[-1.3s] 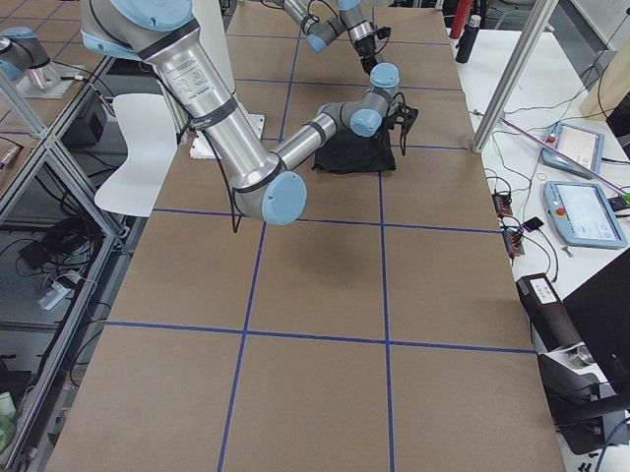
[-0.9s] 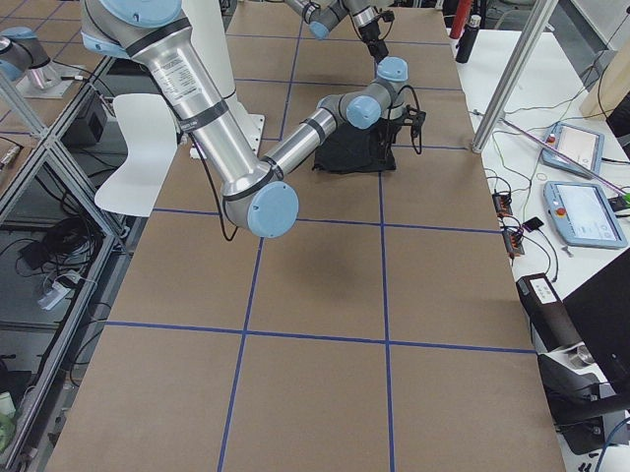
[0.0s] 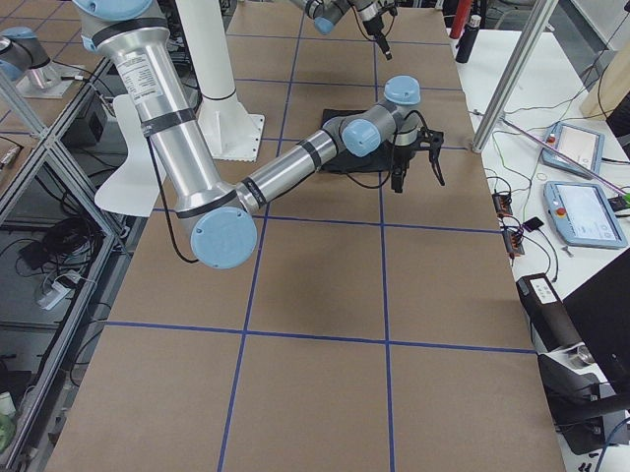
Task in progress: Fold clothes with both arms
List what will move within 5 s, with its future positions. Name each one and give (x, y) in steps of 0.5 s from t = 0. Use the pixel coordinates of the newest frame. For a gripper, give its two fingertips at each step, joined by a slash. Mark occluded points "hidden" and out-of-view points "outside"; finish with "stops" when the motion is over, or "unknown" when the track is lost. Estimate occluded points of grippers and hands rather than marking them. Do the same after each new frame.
robot's left gripper: (386, 54)/(390, 60) (382, 35)/(381, 44) (381, 12)/(375, 23) outside outside outside stops
robot's right gripper: (405, 168)/(398, 190) (399, 198)/(399, 223) (386, 237)/(390, 265) (363, 266)/(368, 296) (344, 275)/(345, 307) (337, 284)/(336, 317) (335, 290)/(335, 323) (339, 291)/(339, 325) stops

